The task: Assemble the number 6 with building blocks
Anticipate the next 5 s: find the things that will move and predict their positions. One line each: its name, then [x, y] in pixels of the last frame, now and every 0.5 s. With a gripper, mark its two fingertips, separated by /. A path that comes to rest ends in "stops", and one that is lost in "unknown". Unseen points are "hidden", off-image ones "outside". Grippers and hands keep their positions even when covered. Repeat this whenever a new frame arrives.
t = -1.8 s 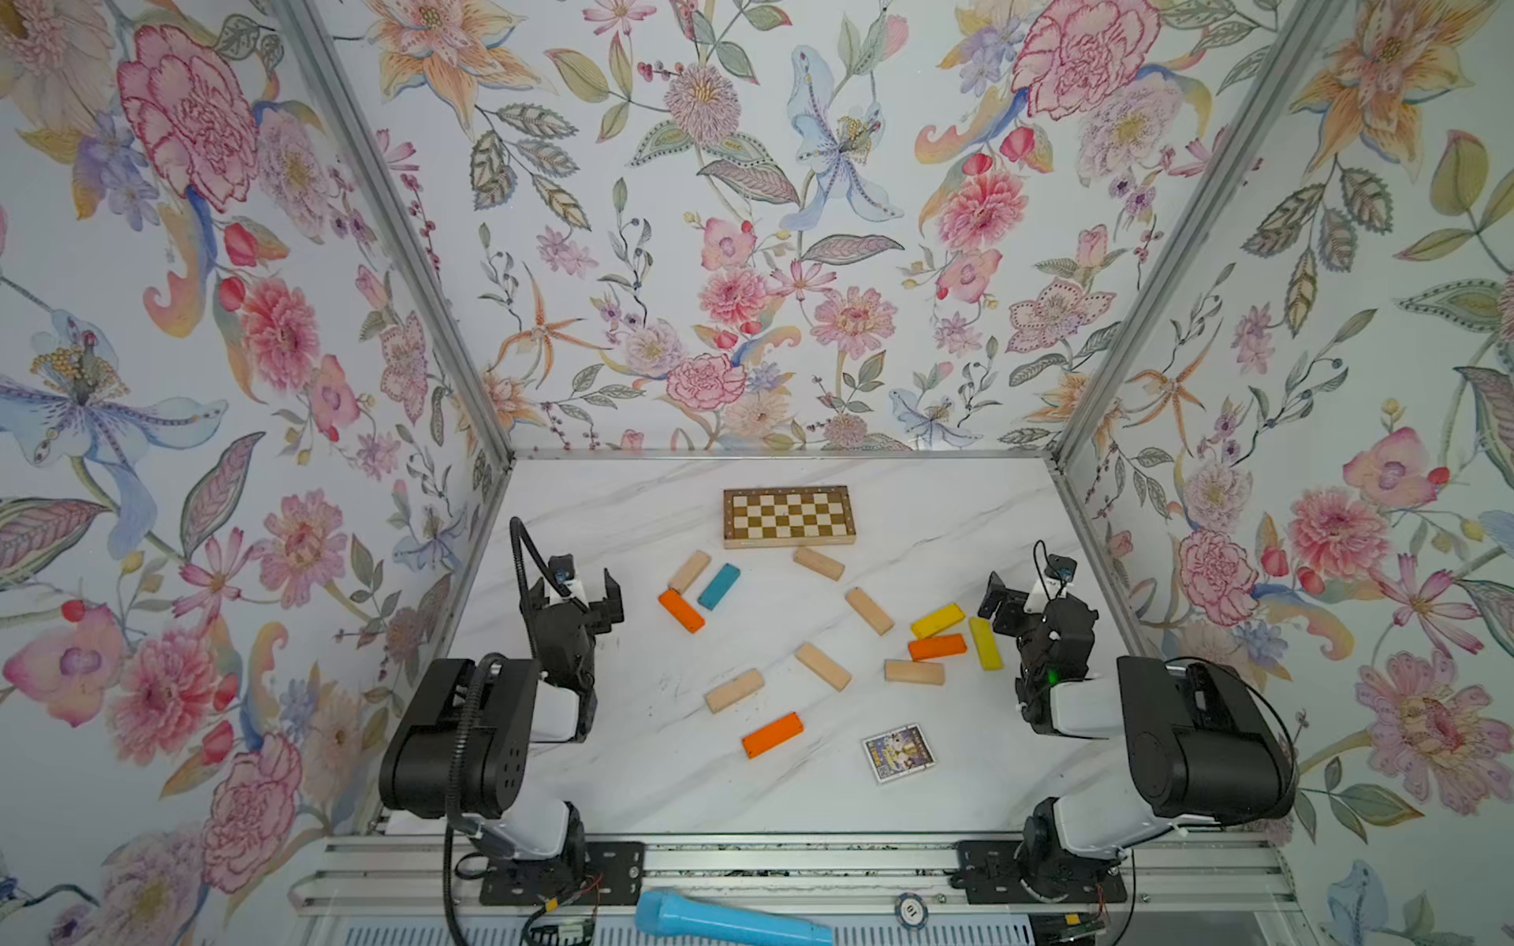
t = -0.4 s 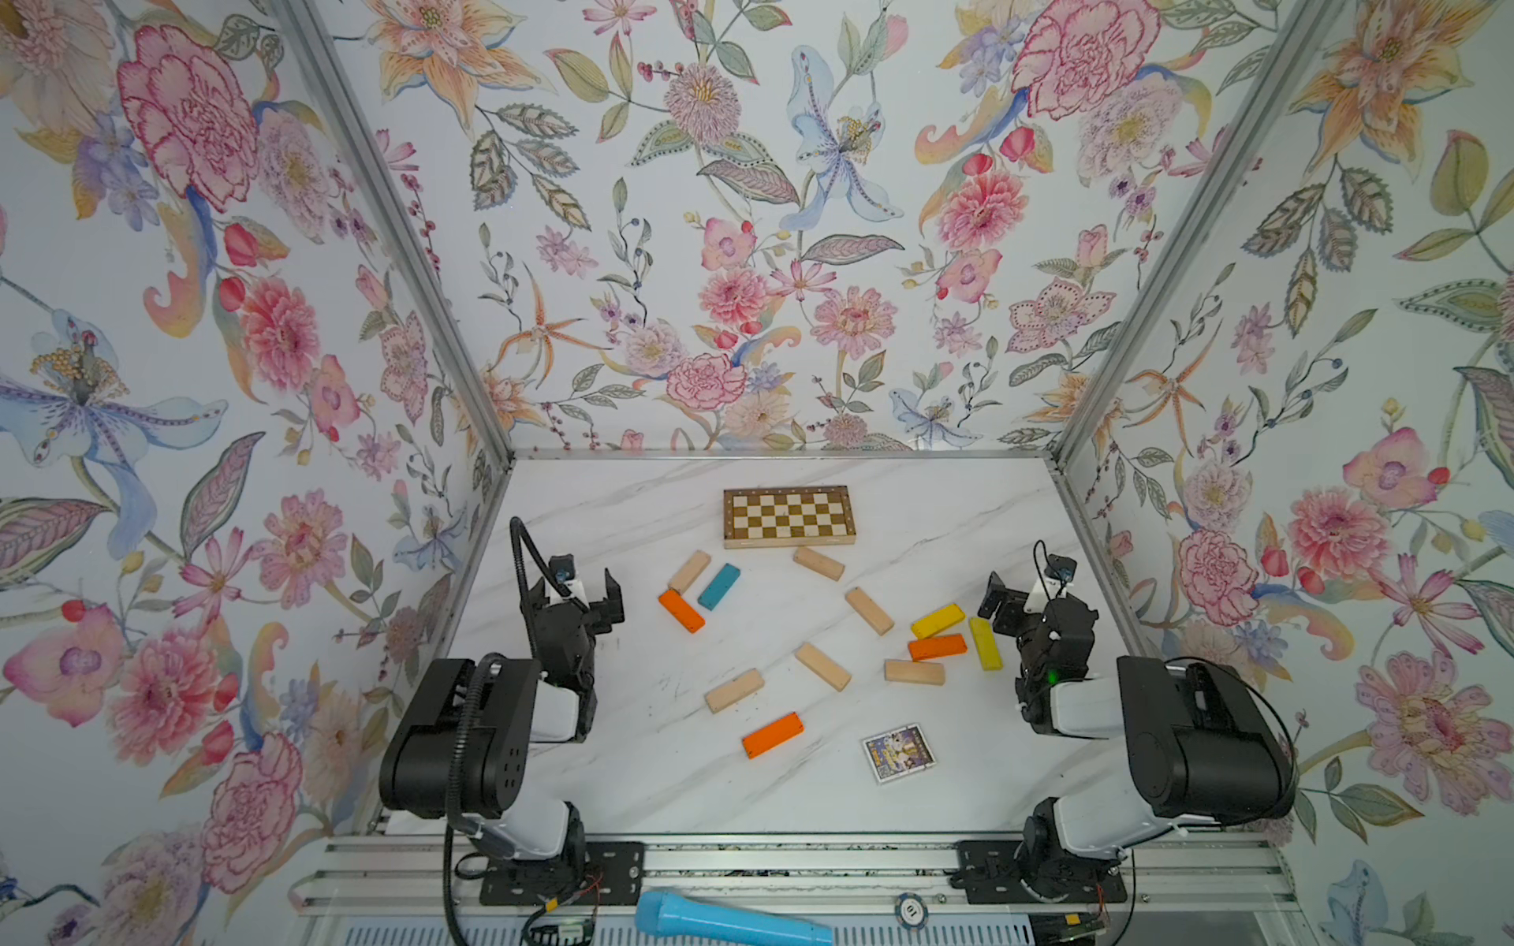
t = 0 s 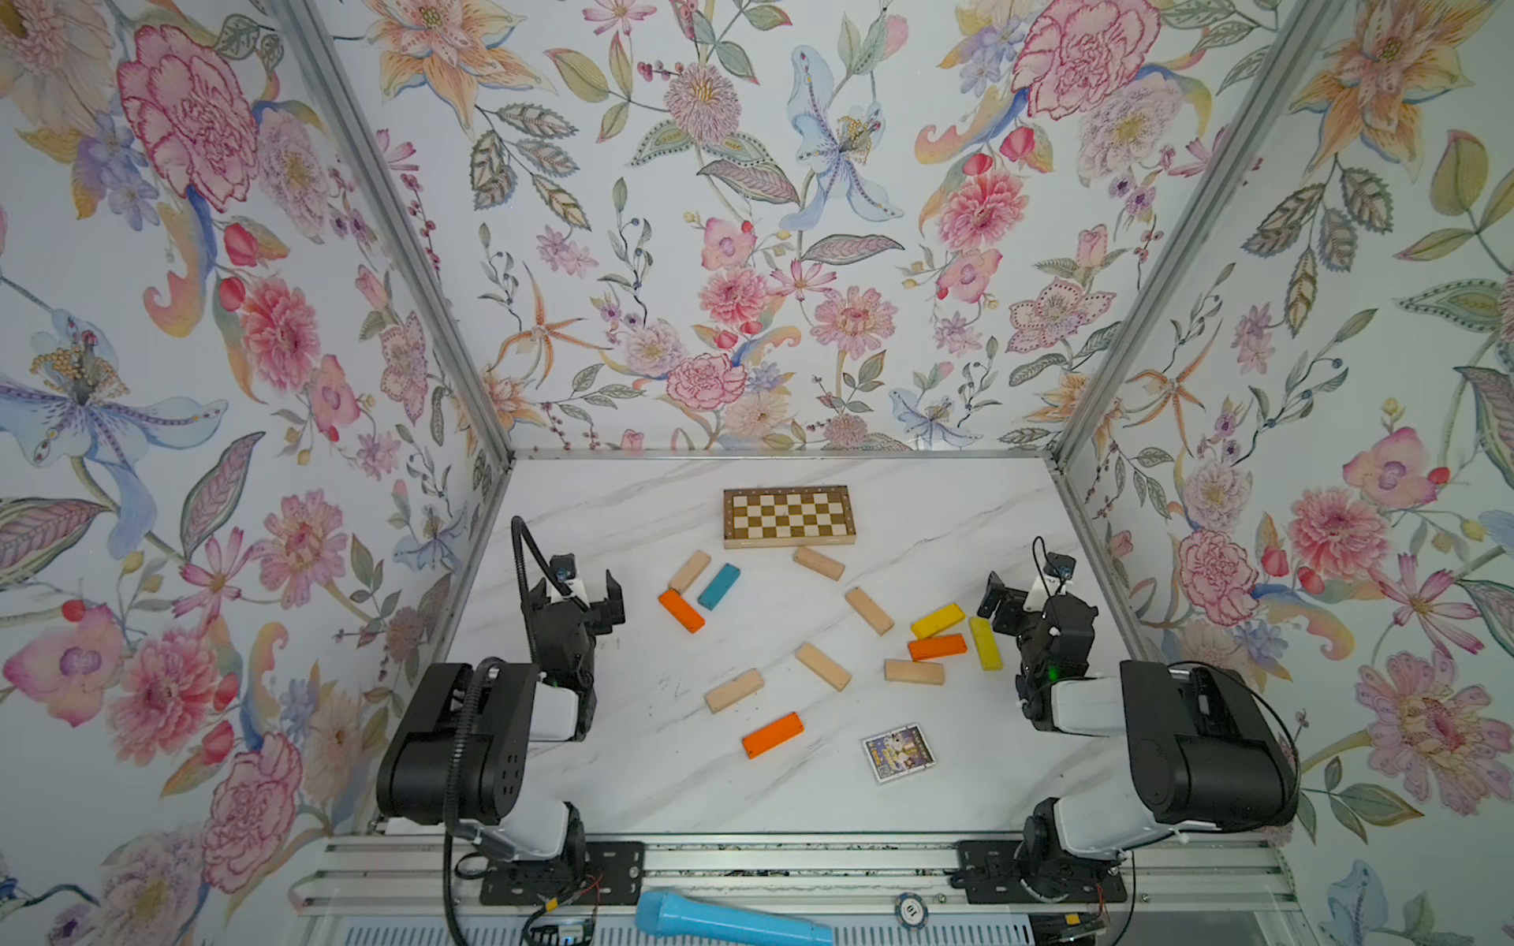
natural wooden block: [688, 570] [688, 570] [688, 570] hidden [688, 570] [688, 570] [688, 570] [685, 572] [675, 577] [646, 589] [641, 600]
robot's left gripper: [547, 581]/[606, 574] [533, 526]/[597, 514] [592, 524]/[654, 518] [669, 578]/[719, 586] [666, 544]/[706, 548] [675, 552]/[704, 558] [676, 564]/[704, 570] [670, 569]/[695, 573] [671, 574]/[689, 576] [644, 594]/[661, 594] [630, 607]/[650, 605]
robot's right gripper: [993, 576]/[1051, 589] [1012, 543]/[1074, 562] [909, 563]/[967, 571] [863, 611]/[916, 611] [845, 593]/[886, 598] [837, 593]/[876, 597] [833, 588]/[872, 592] [828, 584]/[867, 587] [822, 587]/[860, 589] [812, 575]/[850, 578] [799, 581]/[836, 581]

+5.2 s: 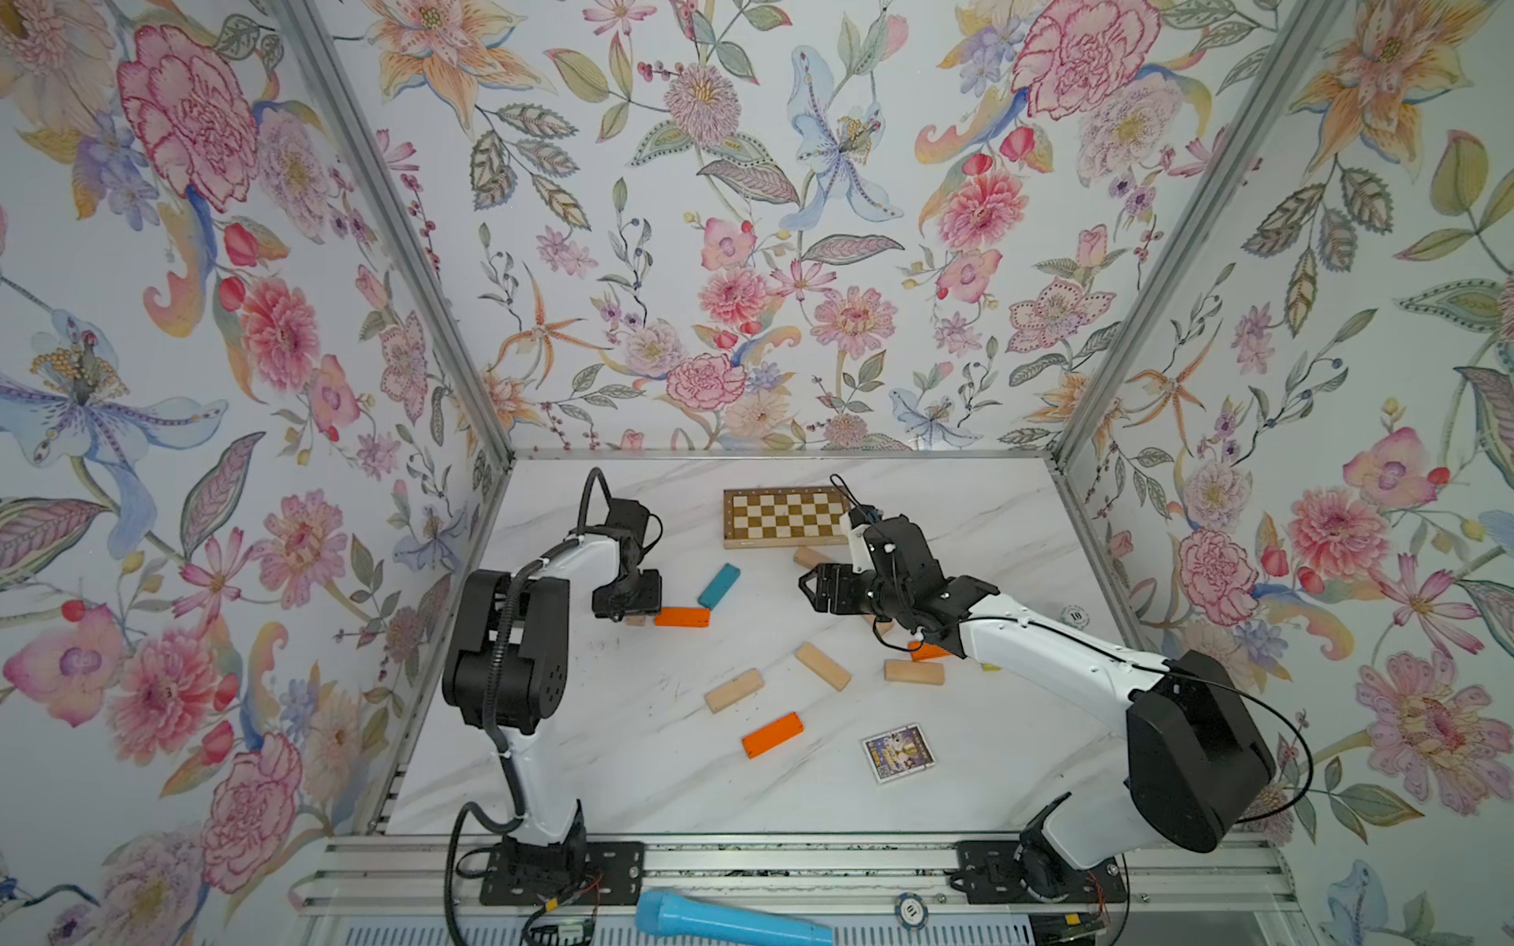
teal block: [719, 584] [719, 584] [719, 584] [719, 584] [719, 584] [719, 584] [725, 592] [719, 605] [665, 652] [635, 665] [629, 666]
robot's left gripper: [619, 611]/[653, 608] [607, 586]/[657, 579] [668, 624]/[712, 614] [699, 577]/[743, 574] [696, 570]/[733, 578] [707, 579]/[739, 588] [739, 587]/[755, 592] [710, 596]/[727, 600] [653, 659]/[672, 660] [624, 658]/[643, 658] [618, 666]/[637, 666]
robot's right gripper: [801, 583]/[838, 583] [772, 604]/[809, 588] [796, 608]/[835, 589] [865, 586]/[905, 584] [874, 581]/[914, 579] [873, 583]/[913, 582] [873, 582]/[913, 582] [870, 583]/[909, 582] [842, 601]/[881, 595] stops

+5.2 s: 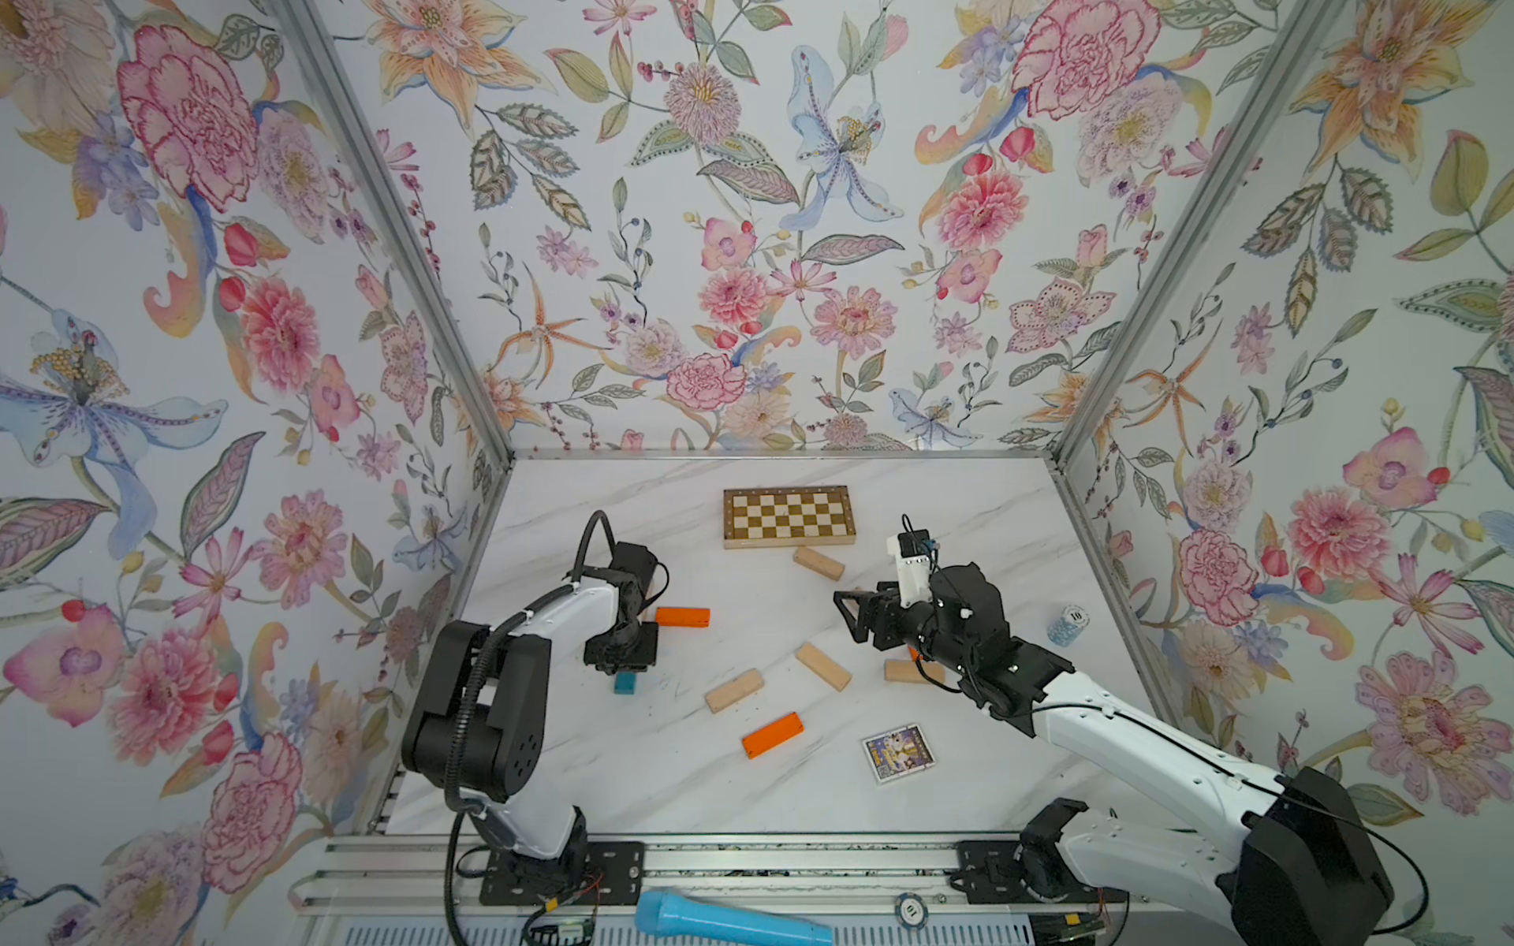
robot's left gripper: [619, 667]/[638, 667] [619, 663]/[637, 663] [611, 659]/[643, 660] [620, 644]/[635, 638] [623, 697]/[624, 696] [623, 698]/[624, 698] [619, 693]/[620, 693] stops
robot's right gripper: [836, 596]/[876, 588] [836, 597]/[877, 588] [841, 601]/[882, 591] [839, 603]/[880, 594] [830, 606]/[869, 596] [807, 621]/[844, 606] stops

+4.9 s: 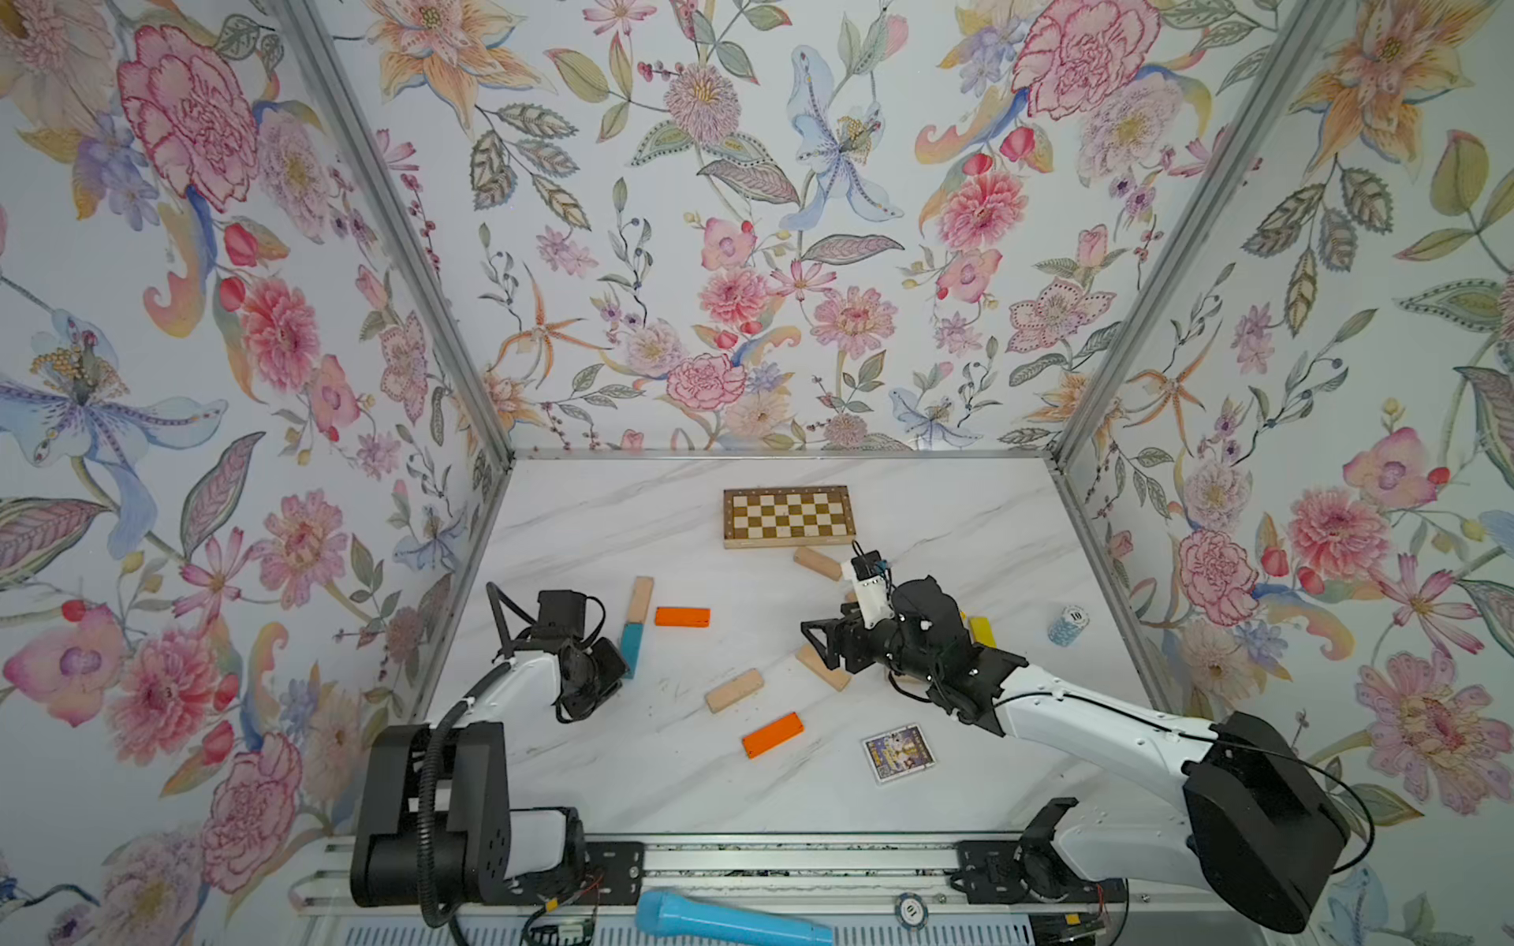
robot's left gripper: [618, 684]/[618, 683] [608, 687]/[618, 678] [567, 619]/[623, 592] [550, 626]/[610, 604] stops
robot's right gripper: [803, 626]/[840, 610] [785, 627]/[822, 610] [733, 628]/[767, 596] [712, 642]/[728, 596] [704, 637]/[710, 594] [698, 637]/[704, 599] [698, 626]/[701, 610] [698, 619]/[700, 606] [697, 610]/[699, 597] stops

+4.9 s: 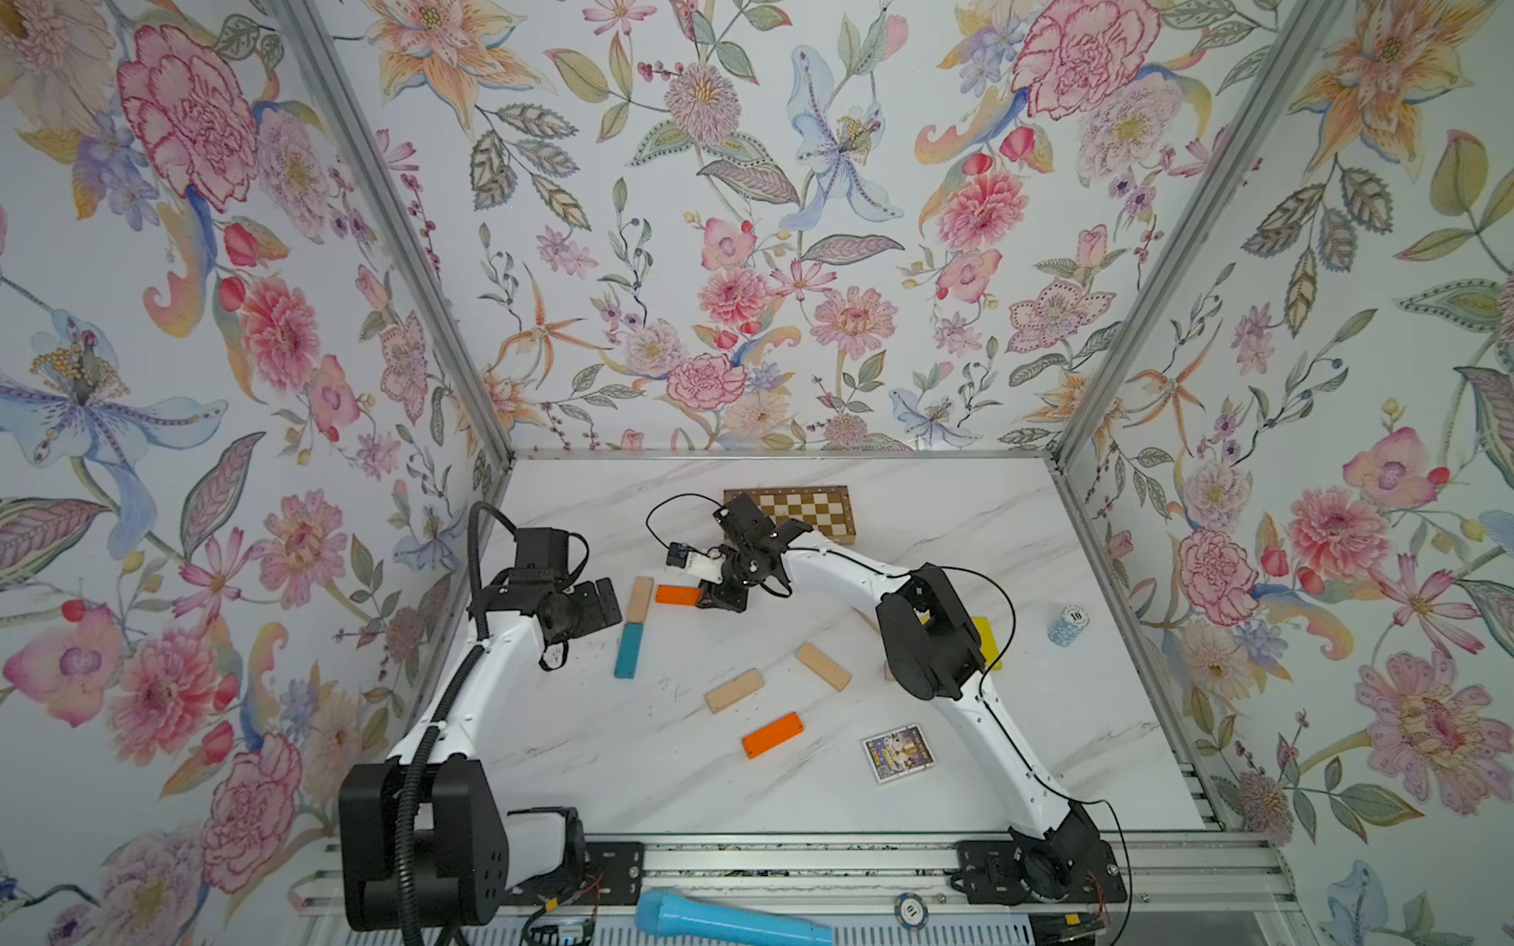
robot's left gripper: [550, 629]/[609, 607] [551, 629]/[610, 607] [568, 622]/[615, 605] [697, 609]/[715, 609] [713, 620]/[732, 620] [719, 607]/[735, 608] [713, 602]/[729, 603] [708, 599]/[724, 600] [708, 597]/[724, 598] [703, 596]/[724, 597] [699, 590]/[733, 588]
robot's right gripper: [698, 605]/[700, 591] [693, 604]/[700, 572] [717, 570]/[736, 544] [822, 577]/[850, 564] [843, 564]/[873, 554] [841, 564]/[870, 553] stops

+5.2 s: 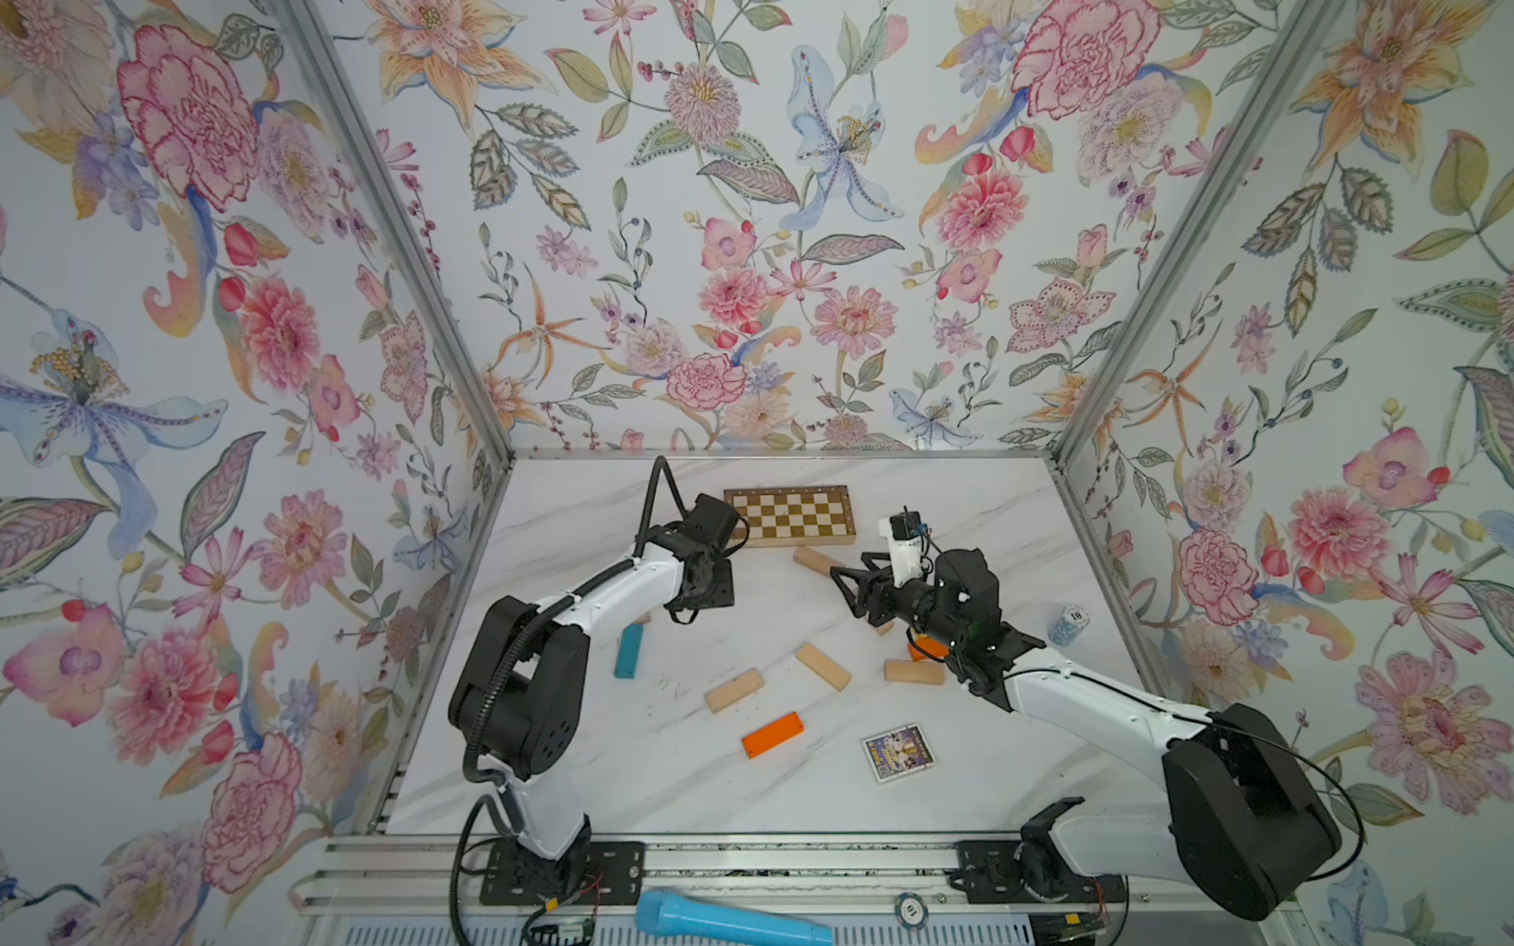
robot's left gripper: [689, 596]/[721, 592] [594, 597]/[621, 584] [604, 598]/[618, 590] [609, 587]/[623, 580] [613, 587]/[627, 580] stops
robot's right gripper: [832, 570]/[861, 558] [758, 587]/[784, 576] [722, 589]/[737, 589] [711, 597]/[724, 599] stops

